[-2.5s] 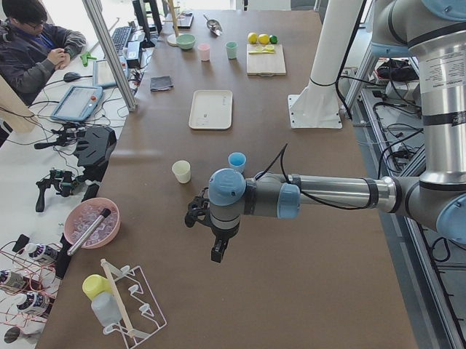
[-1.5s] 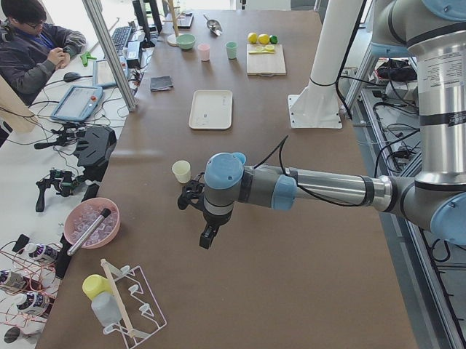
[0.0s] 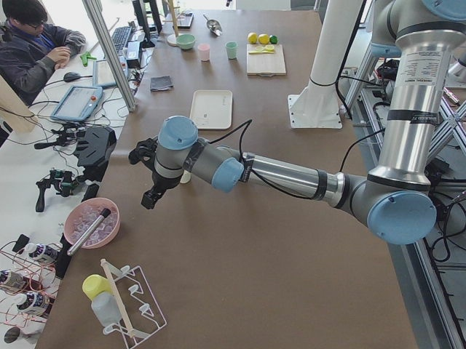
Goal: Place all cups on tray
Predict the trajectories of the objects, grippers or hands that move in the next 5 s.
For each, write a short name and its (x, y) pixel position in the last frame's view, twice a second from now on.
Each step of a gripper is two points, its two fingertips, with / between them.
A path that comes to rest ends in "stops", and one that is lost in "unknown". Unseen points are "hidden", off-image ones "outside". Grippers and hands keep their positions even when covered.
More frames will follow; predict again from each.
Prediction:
cream cup: (181, 172) (181, 172) (181, 172) (181, 171) (182, 171) (181, 166) (186, 148) (195, 129) (202, 111) hidden hidden
robot's left gripper: (152, 206)/(171, 188) (154, 187)/(167, 169) (166, 182)/(175, 164) (172, 183)/(180, 167) (177, 183)/(182, 174) (179, 173)/(179, 173) (178, 146)/(178, 146) (194, 121)/(194, 120) (200, 119)/(200, 119) (199, 120)/(201, 116) (182, 124)/(188, 110)
robot's right gripper: (228, 9)/(225, 2) (215, 23)/(215, 17) (213, 34)/(214, 28) (213, 35)/(214, 28) (214, 35)/(214, 29) (214, 35)/(214, 29) (214, 35)/(215, 28) (214, 35)/(215, 29) (214, 36)/(215, 29) (214, 36)/(215, 30) (211, 39)/(212, 32)

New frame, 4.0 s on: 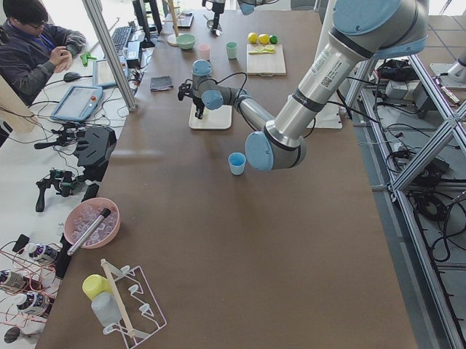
pink cup: (204, 52) (204, 52) (204, 52) (204, 52) (204, 52) (203, 52) (201, 53) (201, 69) (202, 85) (202, 88) (202, 91)
robot's left gripper: (200, 119)/(200, 119) (200, 120)/(201, 117) (183, 123)/(188, 110) (170, 146)/(181, 132) (170, 152)/(181, 137) (170, 152)/(181, 138) (169, 152)/(181, 137) (169, 151)/(181, 137) (169, 150)/(181, 136) (170, 149)/(181, 135) (180, 150)/(189, 135)
robot's right gripper: (214, 36)/(215, 29) (214, 36)/(215, 30) (212, 38)/(212, 32) (206, 44)/(207, 37) (205, 48)/(206, 41) (206, 50)/(206, 47) (202, 50)/(202, 49) (200, 65)/(200, 65) (204, 82)/(204, 82) (204, 87)/(206, 84) (198, 75)/(201, 69)

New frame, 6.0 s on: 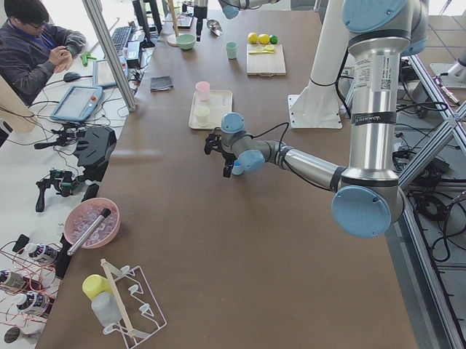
blue cup: (237, 163) (235, 157) (233, 152) (231, 144) (227, 129) (224, 114) stops
robot's left gripper: (227, 176)/(233, 159) (232, 177)/(237, 163) (234, 168)/(235, 167) (226, 145)/(226, 145) (222, 120)/(222, 119) (221, 117)/(221, 116) (220, 119)/(221, 114) (201, 119)/(204, 105) (175, 131)/(182, 116) (172, 134)/(180, 119) (173, 135)/(181, 120)
robot's right gripper: (199, 43)/(200, 37) (200, 43)/(201, 37) (201, 40)/(201, 34) (207, 37)/(207, 31) (211, 37)/(211, 30) (212, 38)/(212, 31) (213, 39)/(212, 32) (218, 39)/(218, 33) (231, 42)/(231, 36) (234, 47)/(233, 41) (233, 50)/(233, 46)

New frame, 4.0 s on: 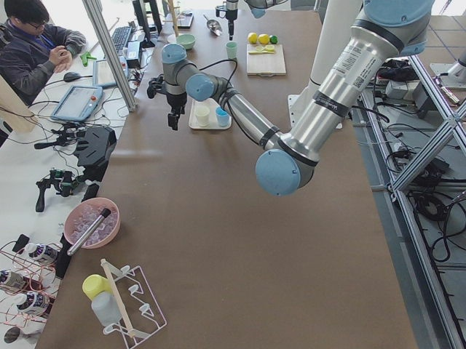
green cup: (232, 50) (231, 51) (231, 51) (231, 52) hidden hidden hidden hidden (218, 94) stops
robot's left gripper: (176, 130)/(183, 115) (172, 134)/(180, 119) (173, 135)/(181, 120) (175, 135)/(182, 120) (175, 135)/(183, 120) (176, 135)/(183, 120) (177, 136)/(185, 121) (179, 142)/(187, 127) (182, 167)/(191, 150) (192, 217)/(202, 195) (226, 257)/(232, 231)
robot's right gripper: (231, 42)/(230, 36) (234, 47)/(233, 41) (233, 50)/(233, 46) (231, 50)/(231, 50) (224, 65)/(224, 65) (221, 85)/(221, 84) (219, 91)/(220, 89) (211, 79)/(214, 72) (217, 43)/(218, 36) (230, 15)/(228, 8) (236, 11)/(235, 5)

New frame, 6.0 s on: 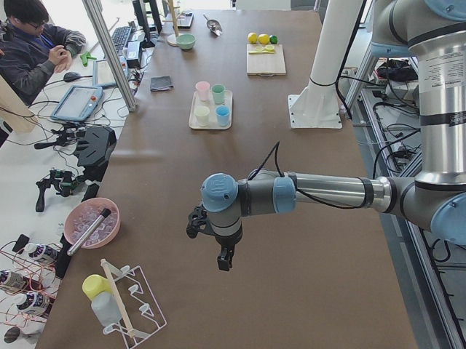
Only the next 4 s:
robot's left gripper: (229, 266)/(236, 239) (224, 261)/(233, 235) (222, 260)/(231, 234) (223, 260)/(232, 233) (223, 259)/(232, 233) (223, 258)/(232, 232) stops

